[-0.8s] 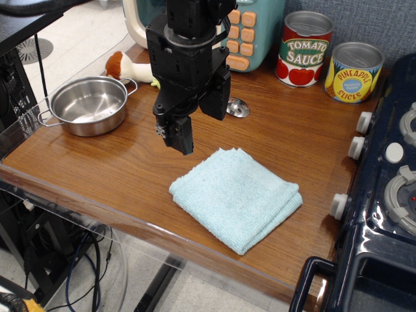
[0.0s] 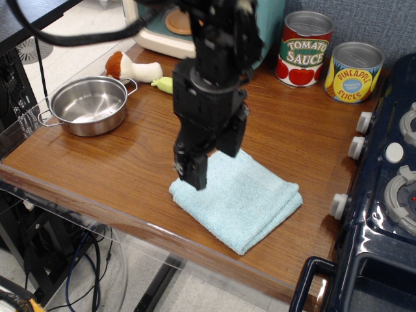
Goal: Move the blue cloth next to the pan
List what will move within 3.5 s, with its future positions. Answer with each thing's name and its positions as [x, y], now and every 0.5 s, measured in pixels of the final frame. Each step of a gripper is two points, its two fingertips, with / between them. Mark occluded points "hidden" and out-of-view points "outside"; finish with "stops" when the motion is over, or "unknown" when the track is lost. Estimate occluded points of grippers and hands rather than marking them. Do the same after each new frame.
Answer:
light blue folded cloth: [236, 198] [236, 198] [235, 197] [204, 192] [152, 184] [111, 176] [113, 175] [115, 173]
black robot gripper: [199, 188]/[232, 155] [209, 201]/[240, 169] [219, 215]/[248, 184] [193, 215]/[219, 184] [142, 205]/[164, 173] [103, 194]/[121, 161] [110, 174]/[128, 139] [117, 155]/[135, 117]

